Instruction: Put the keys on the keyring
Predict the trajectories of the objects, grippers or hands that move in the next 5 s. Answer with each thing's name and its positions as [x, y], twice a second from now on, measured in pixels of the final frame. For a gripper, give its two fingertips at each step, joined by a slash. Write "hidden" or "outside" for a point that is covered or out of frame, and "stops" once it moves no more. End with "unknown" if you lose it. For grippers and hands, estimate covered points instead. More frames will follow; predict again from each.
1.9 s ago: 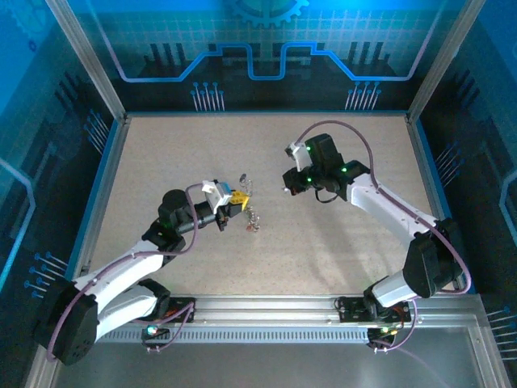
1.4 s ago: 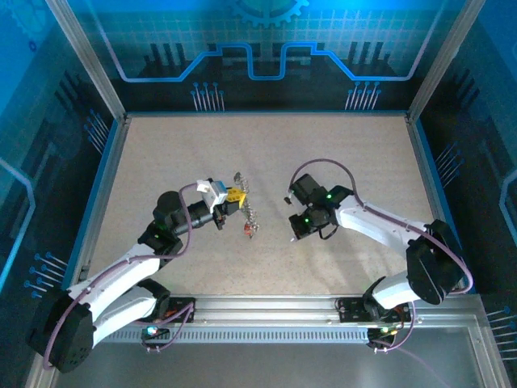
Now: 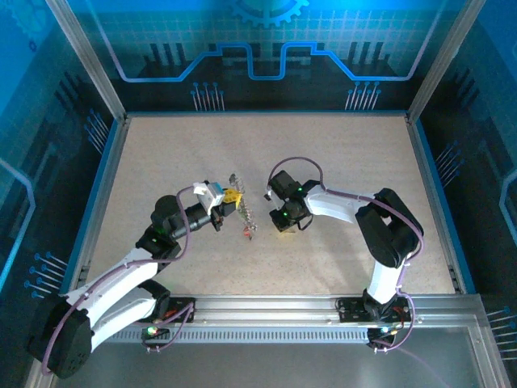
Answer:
large metal keyring with attached rings and tagged keys: [243, 205] [241, 205] [241, 203] [242, 204] [242, 204] [242, 208] [246, 213] stops
key with yellow tag: [288, 231] [288, 232] [288, 232] [288, 232] [287, 233] [276, 223] [268, 219] [269, 221] [284, 226] [294, 230] [292, 228]
robot's left gripper: [240, 194]/[240, 194] [239, 194]/[239, 195] [239, 194]/[239, 195] [238, 194]/[238, 194] [238, 194]/[238, 194] [239, 199]/[239, 199] [244, 206]/[244, 206] [244, 205]/[244, 206] [242, 201]/[243, 202] stops
robot's right gripper: [279, 224]/[281, 223] [280, 229]/[284, 226] [279, 227]/[281, 225] [279, 227]/[282, 226] [281, 227]/[282, 227] [276, 216]/[276, 216] [266, 218]/[266, 218] [264, 210]/[264, 210] [295, 228]/[295, 228] [288, 222]/[288, 222] [285, 222]/[287, 220]

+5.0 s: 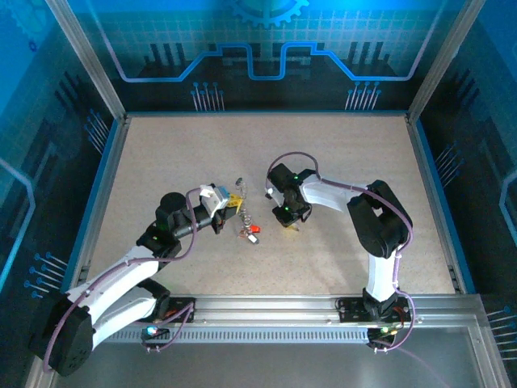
large metal keyring with attached rings and tagged keys: [246, 212] [245, 211] [244, 211] [244, 211] [244, 211] [244, 211] [245, 213] [248, 217] [250, 221] stops
key with yellow tag: [292, 228] [294, 231] [294, 233] [294, 233] [294, 233] [294, 234] [288, 231] [278, 226] [268, 221] [263, 218] [262, 216]
robot's left gripper: [241, 199]/[241, 200] [240, 199]/[241, 199] [240, 198]/[240, 199] [240, 198]/[240, 199] [240, 199]/[240, 199] [240, 199]/[240, 199] [240, 200]/[241, 201] [247, 211]/[248, 212] stops
robot's right gripper: [285, 222]/[287, 220] [288, 224]/[289, 224] [288, 226]/[292, 224] [288, 227]/[291, 225] [288, 227]/[291, 225] [289, 227]/[290, 227] [277, 218]/[277, 218] [266, 212]/[266, 212] [262, 213]/[262, 213] [259, 219]/[259, 218] [257, 217]/[257, 216]

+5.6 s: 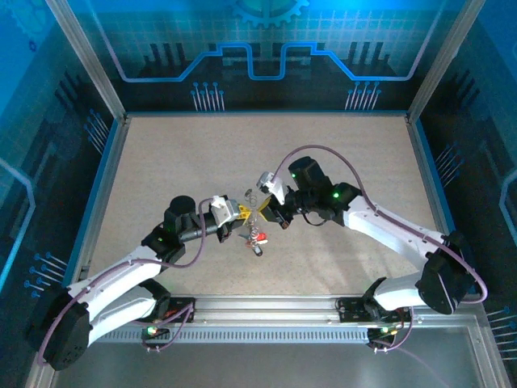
large metal keyring with attached rings and tagged keys: [254, 222] [254, 221] [256, 220] [259, 221] [261, 222] [263, 225] [266, 223] [265, 224] [263, 225] [265, 220] [267, 218]
robot's left gripper: [250, 212]/[250, 212] [250, 209]/[251, 210] [253, 208]/[253, 209] [257, 209]/[257, 210] [259, 211]/[259, 211] [257, 210]/[259, 215] [256, 208]/[259, 214] [258, 209]/[260, 215] [262, 213]/[262, 213] [263, 210]/[263, 211] [266, 209]/[266, 209]
robot's right gripper: [260, 212]/[260, 212] [259, 214]/[260, 211] [267, 208]/[270, 200] [265, 215]/[266, 206] [263, 214]/[263, 209] [266, 210]/[266, 210] [268, 212]/[268, 212] [267, 214]/[267, 214] [265, 213]/[265, 212] [272, 214]/[271, 206] [270, 210]/[269, 205]

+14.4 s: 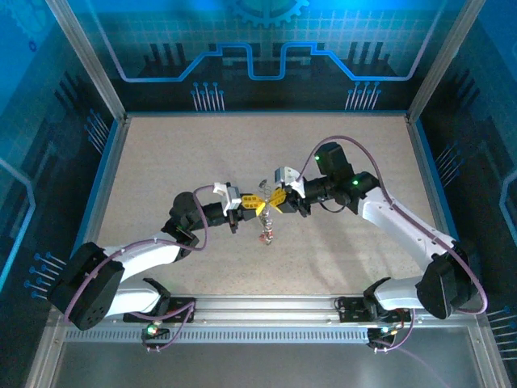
robot's left gripper: [264, 202]/[264, 203] [265, 200]/[265, 200] [265, 197]/[266, 198] [264, 194]/[266, 198] [265, 195]/[268, 201] [270, 200]/[271, 200] [269, 199]/[269, 199] [267, 192]/[268, 192] [268, 193]/[268, 194] [269, 194]/[269, 194] [268, 199]/[268, 202]

